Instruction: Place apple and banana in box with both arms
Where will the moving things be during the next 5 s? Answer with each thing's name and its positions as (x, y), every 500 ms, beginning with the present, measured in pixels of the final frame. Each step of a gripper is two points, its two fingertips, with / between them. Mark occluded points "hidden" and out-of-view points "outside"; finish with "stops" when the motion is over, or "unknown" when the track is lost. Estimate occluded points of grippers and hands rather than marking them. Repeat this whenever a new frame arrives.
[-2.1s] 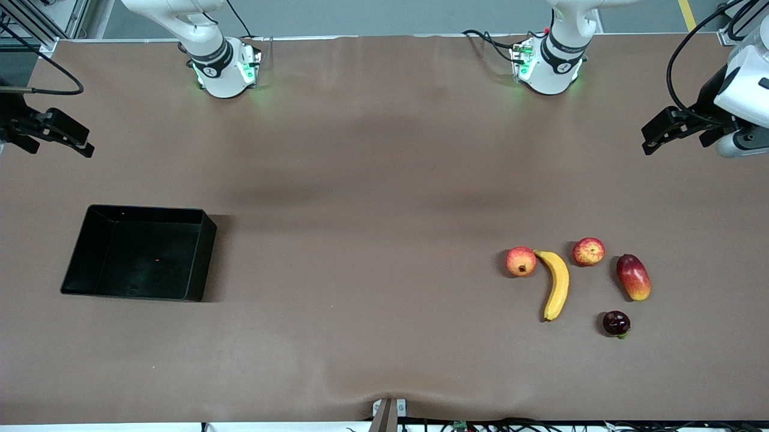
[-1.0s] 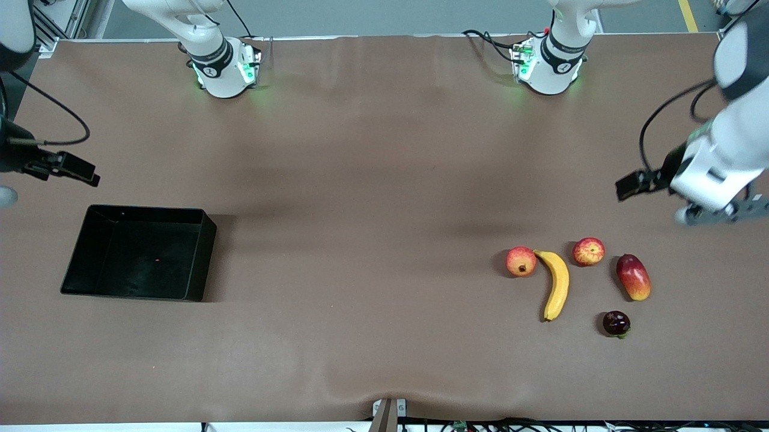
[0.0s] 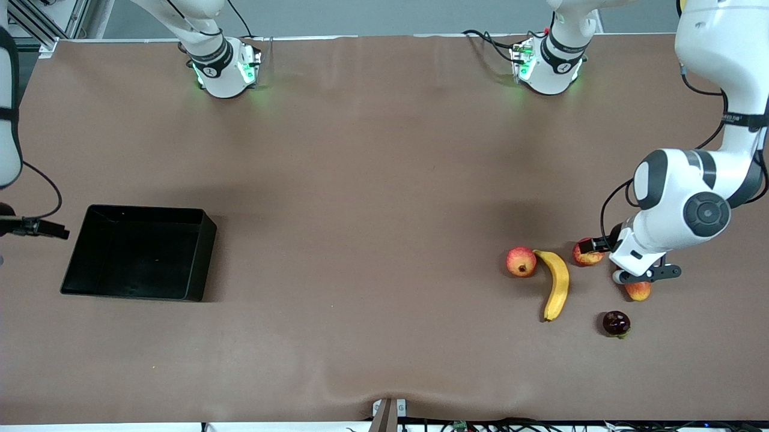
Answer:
black box: (139, 252) (139, 252) (139, 252) (142, 252) (144, 252) (167, 245) (193, 236) (238, 230) (308, 226) (377, 222) (419, 228)
red apple: (589, 251) (589, 251) (589, 251) (599, 248) (609, 245) (583, 230) (551, 214) (527, 204) (512, 201) (497, 198) (467, 202)
robot's left gripper: (585, 250)/(619, 245) (583, 254)/(615, 249) (576, 253)/(608, 248) (578, 254)/(602, 251) (598, 247)/(625, 243) (589, 226)/(620, 223) (542, 209)/(573, 204) (513, 200)/(544, 196) (507, 199)/(537, 194) (491, 194)/(521, 190) (457, 198)/(485, 195)
robot's right gripper: (26, 230)/(65, 234) (32, 252)/(70, 253) (47, 257)/(82, 259) (78, 253)/(106, 253) (96, 253)/(100, 253) (72, 247)/(74, 247) (93, 243)/(94, 243) (202, 238)/(204, 237) (268, 230)/(269, 230) (327, 231)/(328, 231) (357, 230)/(360, 230)

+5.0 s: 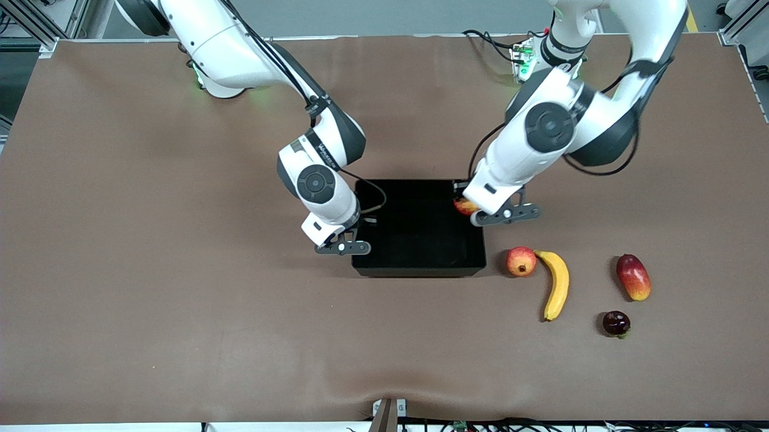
red apple: (467, 202) hidden hidden hidden hidden (451, 217) stops
yellow banana: (556, 283) (556, 283) (556, 283) (556, 283) (556, 283) (556, 283) (556, 283) (556, 283) (556, 283) (564, 281) (563, 268)
robot's left gripper: (459, 198)/(487, 194) (444, 210)/(470, 204) (437, 217)/(461, 209) (439, 219)/(462, 213) (434, 222)/(465, 214) (459, 229)/(494, 216) (545, 252)/(581, 241) (556, 267)/(589, 264) (548, 275)/(573, 274) (556, 276)/(569, 276) (572, 260)/(587, 261)
robot's right gripper: (357, 230)/(359, 230) (346, 234)/(371, 234) (309, 242)/(345, 243) (215, 236)/(252, 234) (153, 203)/(194, 198) (98, 169)/(143, 162) (66, 151)/(111, 147) (75, 147)/(120, 143) (78, 145)/(122, 140) (75, 149)/(119, 145) (40, 146)/(85, 147)

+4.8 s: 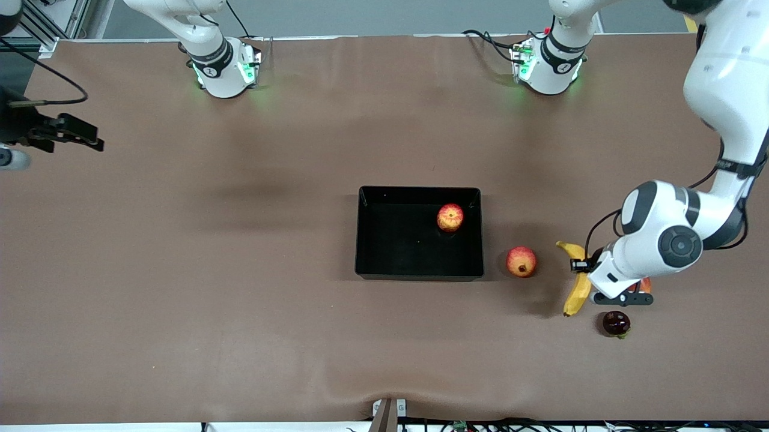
yellow banana: (579, 277) (528, 248) (468, 238) (409, 227) stops
robot's left gripper: (575, 269)/(589, 269) (527, 240)/(543, 241) (436, 210)/(451, 210) (407, 215)/(421, 214) (403, 220)/(416, 219) (400, 226)/(422, 224) (419, 243)/(454, 236) (527, 248)/(570, 240) (598, 207)/(650, 200) (632, 164)/(687, 161) (646, 142)/(700, 139)
robot's right gripper: (55, 148)/(100, 146) (22, 150)/(68, 153) (28, 154)/(76, 158) (36, 157)/(86, 161) (34, 170)/(85, 174) (43, 176)/(92, 179) (41, 175)/(90, 179) (41, 174)/(90, 178) (42, 173)/(91, 177) (56, 159)/(106, 160) (52, 157)/(102, 158)

